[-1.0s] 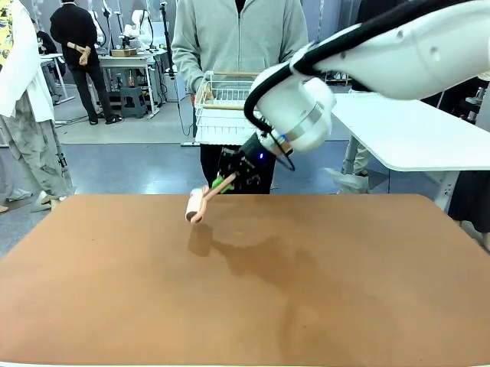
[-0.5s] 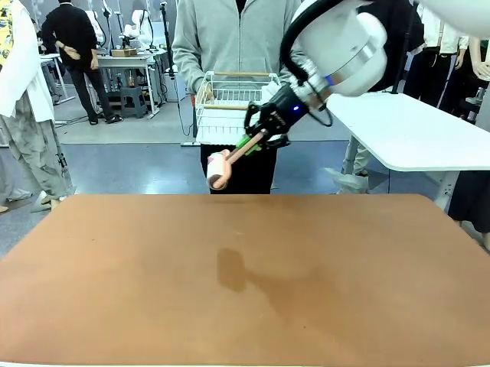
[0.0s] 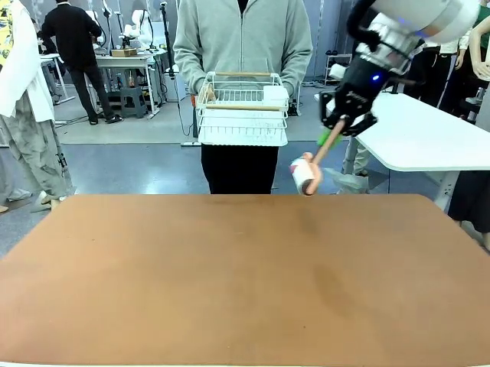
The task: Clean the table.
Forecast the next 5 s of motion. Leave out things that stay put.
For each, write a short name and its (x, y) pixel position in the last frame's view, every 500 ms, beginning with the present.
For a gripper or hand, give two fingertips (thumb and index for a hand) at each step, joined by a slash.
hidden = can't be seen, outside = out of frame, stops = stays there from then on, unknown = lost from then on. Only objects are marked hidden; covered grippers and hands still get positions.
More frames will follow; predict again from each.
pink lint roller: (312, 164) (386, 170) (393, 177) stops
white wire dish rack: (242, 111) (245, 112) (249, 112) (253, 115) (257, 121) (250, 147) (244, 187) (245, 224) stops
hand on the left: (214, 99)/(206, 106) (217, 100)/(208, 107) (219, 101)/(211, 108) (222, 102)/(214, 110) (227, 106)/(218, 113) (219, 123)/(208, 130) (205, 155)/(194, 166) (193, 184)/(185, 195) (184, 178)/(186, 185) (190, 170)/(192, 175) (191, 168)/(194, 173)
hand on the right: (279, 99)/(285, 107) (282, 101)/(288, 109) (285, 102)/(291, 109) (289, 103)/(295, 111) (294, 107)/(299, 115) (290, 122)/(296, 131) (290, 153)/(299, 163) (305, 183)/(315, 196) (300, 177)/(302, 184) (303, 174)/(305, 182) (300, 171)/(302, 178)
robot's right gripper: (333, 148)/(325, 144) (401, 150)/(391, 149) (408, 157)/(398, 156) stops

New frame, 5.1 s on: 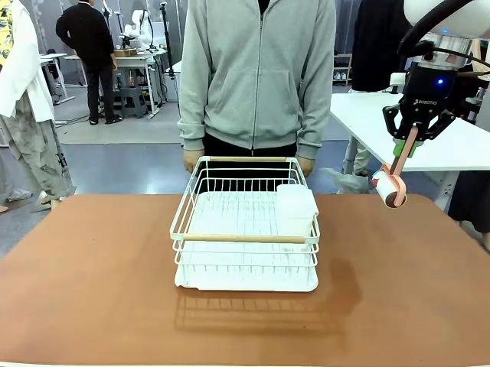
pink lint roller: (393, 176) (387, 172) (374, 172) (375, 183) (377, 201) (375, 207) (374, 211) (376, 216) (378, 223) stops
hand on the right: (299, 171)/(301, 177) (293, 169)/(295, 176) (278, 173)/(282, 179) (277, 174)/(280, 180) (277, 173)/(280, 179) (281, 170)/(284, 178) stops
robot's right gripper: (408, 156)/(398, 155) (403, 155)/(394, 153) (385, 156)/(380, 151) (389, 176)/(386, 170) (389, 193)/(387, 187) (385, 200)/(383, 194) (390, 208)/(381, 182) (396, 202)/(385, 176) (400, 198)/(388, 171) stops

